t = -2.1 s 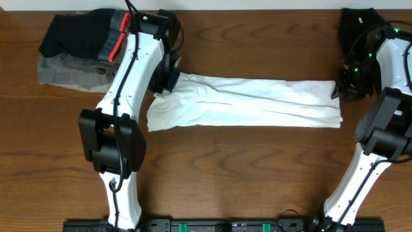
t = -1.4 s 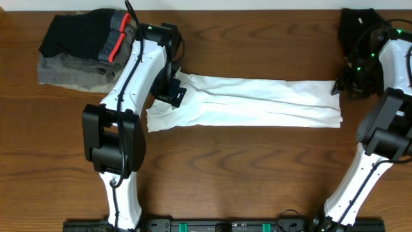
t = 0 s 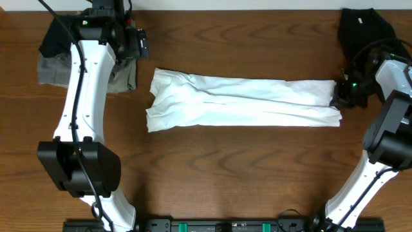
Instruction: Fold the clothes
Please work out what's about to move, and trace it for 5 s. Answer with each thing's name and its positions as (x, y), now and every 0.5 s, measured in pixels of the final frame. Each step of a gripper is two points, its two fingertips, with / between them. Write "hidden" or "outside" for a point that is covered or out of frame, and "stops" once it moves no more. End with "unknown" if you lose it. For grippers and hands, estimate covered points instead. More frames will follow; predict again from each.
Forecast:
white t-shirt with green print: (237, 102) (245, 101) (257, 101) (246, 99) (238, 99) (234, 100) stops
robot's left gripper: (106, 50)/(140, 48) (98, 51)/(132, 48) (88, 52)/(122, 47) (88, 52)/(122, 47) (88, 52)/(122, 47) (88, 52)/(122, 47) (88, 52)/(123, 47) (126, 70)/(156, 68) (158, 91)/(179, 93) (168, 96)/(188, 99) (173, 92)/(194, 98)
robot's right gripper: (332, 104)/(332, 104) (349, 97)/(349, 97) (351, 90)/(351, 90) (308, 77)/(308, 77) (274, 82)/(274, 82) (251, 84)/(260, 83) (254, 92)/(263, 90) (263, 95)/(269, 95) (269, 91)/(278, 91) stops

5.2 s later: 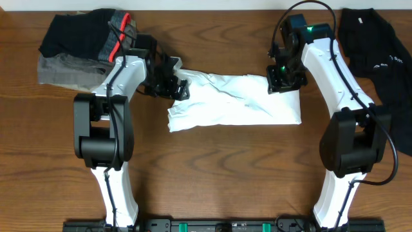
white t-shirt with green print: (234, 100) (233, 100) (231, 100) (203, 99) (202, 99) (205, 96) (219, 94) (229, 94) (232, 95) (236, 96) (237, 96)
robot's left gripper: (166, 92)/(189, 97) (170, 91)/(190, 97) (185, 95)/(185, 96) (155, 91)/(156, 91) (157, 89)/(158, 89) (164, 79)/(165, 79) (214, 73)/(214, 73) (243, 76)/(244, 76) (239, 78)/(266, 86) (219, 60)/(247, 65) (148, 44)/(179, 39)
robot's right gripper: (270, 92)/(279, 91) (269, 91)/(279, 90) (270, 91)/(279, 90) (273, 83)/(273, 83) (256, 98)/(256, 98) (254, 102)/(254, 102) (254, 103)/(254, 103) (254, 103)/(254, 103) (254, 103)/(254, 103) (258, 103)/(258, 103) (265, 78)/(275, 78)

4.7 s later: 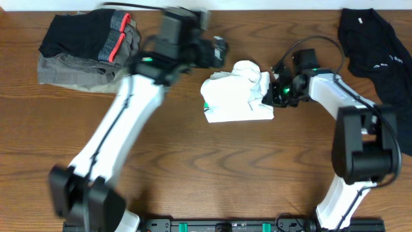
white t-shirt with green print: (237, 96) (237, 96) (237, 96) (237, 96) (240, 96) (248, 96) (252, 97) (252, 97) (253, 96) (256, 92) (258, 88)
robot's left gripper: (191, 43)/(222, 44) (133, 45)/(164, 39) (128, 48)/(159, 46) stops
robot's right gripper: (264, 100)/(264, 100) (250, 78)/(265, 73) (222, 86)/(236, 73) (226, 79)/(226, 79) (244, 85)/(244, 85) (277, 109)/(281, 109) (272, 89)/(282, 89) (264, 86)/(272, 86) (266, 75)/(277, 75) (269, 72)/(269, 72) (272, 51)/(295, 47)

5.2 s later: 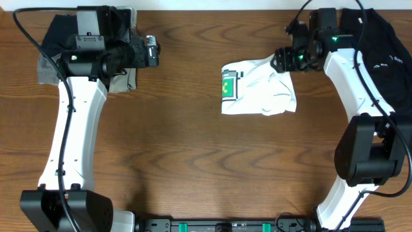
white t-shirt with green print: (259, 86) (259, 86) (259, 86) (259, 86) (261, 86) (262, 87) (263, 88) (262, 88) (234, 84) (216, 85) (209, 85)
robot's left gripper: (128, 48)/(160, 48) (128, 48)/(160, 48) (128, 48)/(160, 49) (128, 49)/(160, 49) (128, 49)/(160, 49) (129, 51)/(161, 52) (164, 62)/(192, 66) (163, 59)/(192, 64) (129, 58)/(158, 56) (112, 58)/(141, 56) (188, 56)/(217, 68)
robot's right gripper: (272, 64)/(288, 63) (266, 103)/(272, 103) (269, 112)/(273, 112) (283, 104)/(283, 104) (292, 103)/(308, 105) (301, 88)/(317, 90) (302, 72)/(302, 72) (291, 92)/(291, 92) (256, 88)/(256, 88) (228, 88)/(247, 87) (289, 46)/(317, 53)

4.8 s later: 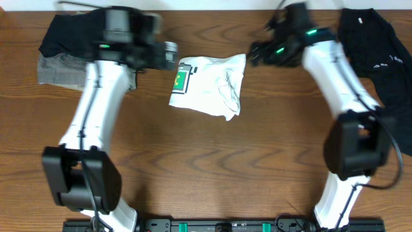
white t-shirt with green print: (209, 85) (209, 85) (209, 85) (208, 84) (199, 75) (176, 42) (103, 18) (58, 16) (50, 22) (48, 32) (53, 36)
robot's left gripper: (156, 52)/(185, 57) (213, 70)/(240, 83) (221, 81)/(246, 94) (224, 88)/(233, 93) (215, 85)/(215, 85) (175, 34)/(176, 35) outside outside (62, 10)/(64, 11) (34, 9)/(35, 10) (59, 26)/(60, 26)
robot's right gripper: (256, 54)/(282, 56) (317, 50)/(345, 61) (321, 53)/(349, 64) (321, 55)/(349, 67) (320, 57)/(349, 68) (320, 56)/(349, 67) (311, 55)/(339, 65) (296, 56)/(325, 63) (281, 59)/(311, 62) stops

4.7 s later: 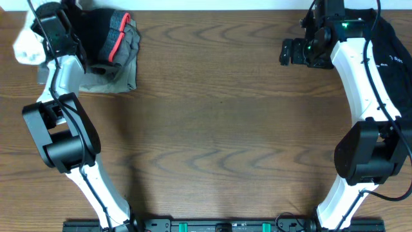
white t-shirt with green print: (45, 37) (58, 36) (65, 37) (65, 36) (68, 36) stops
robot's left gripper: (44, 22)/(45, 23) (75, 27)/(85, 29) (101, 24)/(130, 26) (42, 4)/outside (65, 33)/(88, 19) (78, 15)/(106, 5) outside (51, 2)/outside (62, 25)/(98, 15) (64, 32)/(101, 22) (65, 32)/(101, 22)
robot's right gripper: (281, 58)/(311, 62) (279, 58)/(310, 61) (279, 57)/(309, 60) (279, 57)/(310, 60) (278, 59)/(308, 61) (279, 47)/(310, 48) outside outside outside (382, 33)/outside (324, 95)/(370, 90)

